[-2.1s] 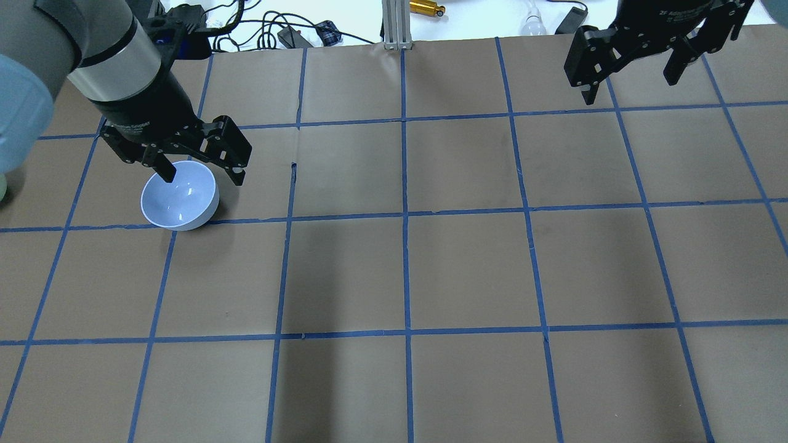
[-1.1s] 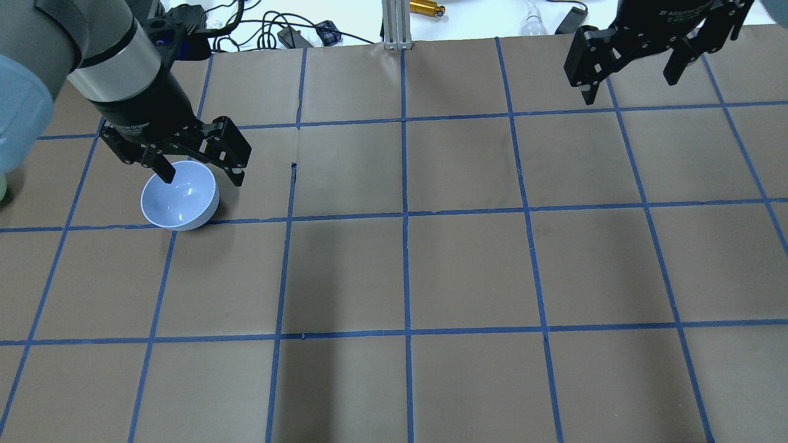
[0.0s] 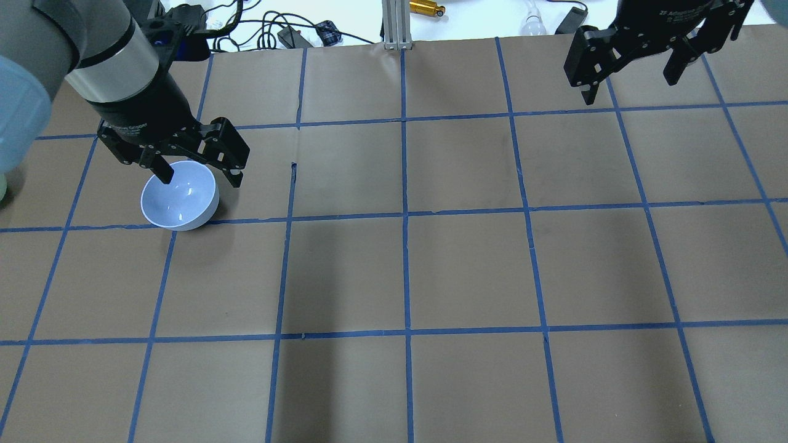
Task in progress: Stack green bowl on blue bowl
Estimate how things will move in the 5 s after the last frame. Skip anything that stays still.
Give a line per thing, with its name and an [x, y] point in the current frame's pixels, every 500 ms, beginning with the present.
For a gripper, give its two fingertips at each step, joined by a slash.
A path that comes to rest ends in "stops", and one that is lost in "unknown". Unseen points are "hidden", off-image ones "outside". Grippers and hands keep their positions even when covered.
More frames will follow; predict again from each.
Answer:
robot's left gripper: [173, 181]/[238, 185] [172, 178]/[233, 188] [129, 158]/[182, 175] [81, 145]/[122, 170] [43, 141]/[71, 172] [15, 144]/[33, 180] outside outside outside stops

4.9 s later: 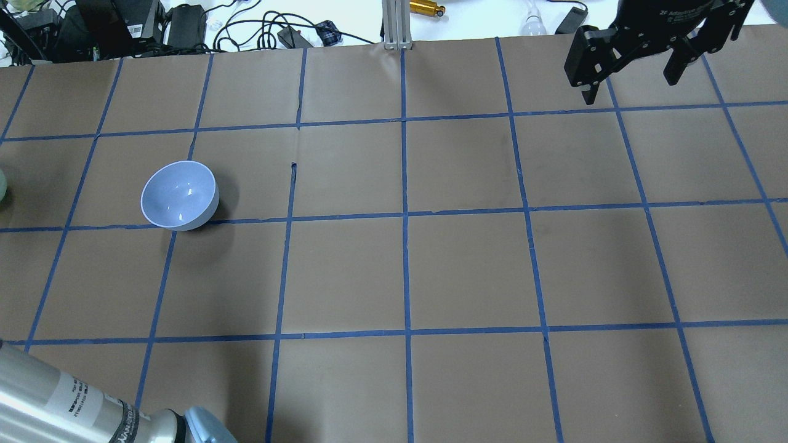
green bowl: [1, 186] [1, 186] [1, 186] [1, 186] [1, 186] [1, 185] [0, 182] [0, 179] [0, 178] [0, 178] [1, 163]

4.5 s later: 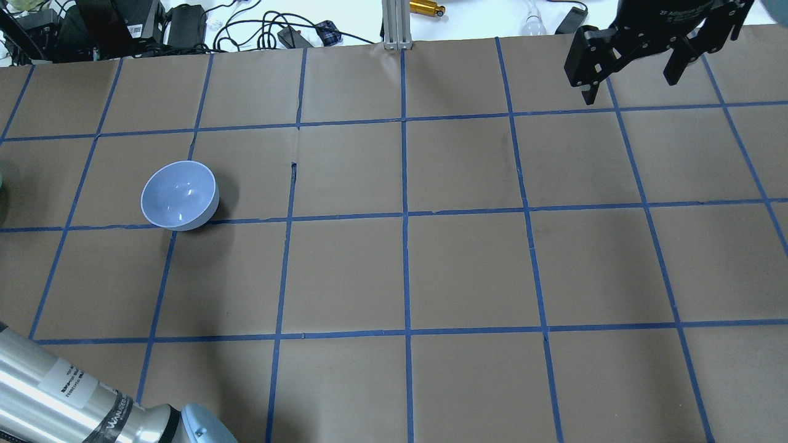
green bowl: [0, 178] [1, 163] [2, 147] [18, 125] [62, 108] [119, 122] [137, 149] [151, 165] [163, 181] [175, 193] [175, 193]
robot's left gripper: outside outside outside [4, 151]/[4, 153] [83, 127]/[84, 129] [148, 150]/[149, 152] [167, 175]/[168, 177] [181, 193]/[183, 195] [189, 205]/[191, 207] [183, 199]/[198, 213] [174, 176]/[209, 198]

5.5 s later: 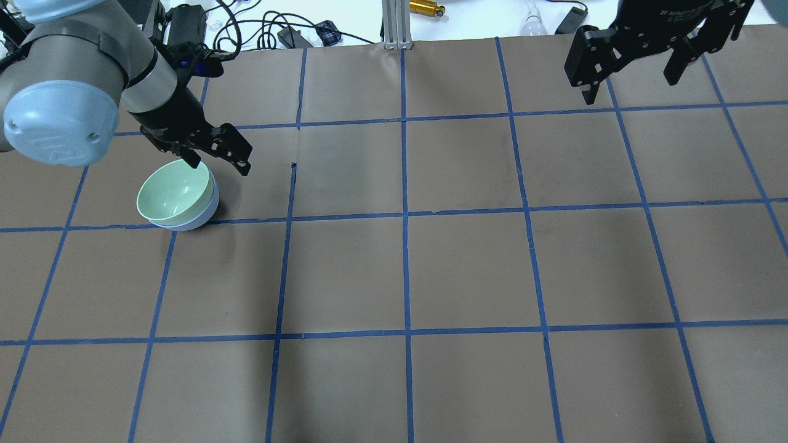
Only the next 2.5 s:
robot's left gripper: [201, 168]/[248, 175] [195, 168]/[254, 166] [173, 174]/[238, 174] [169, 179]/[234, 181] stops

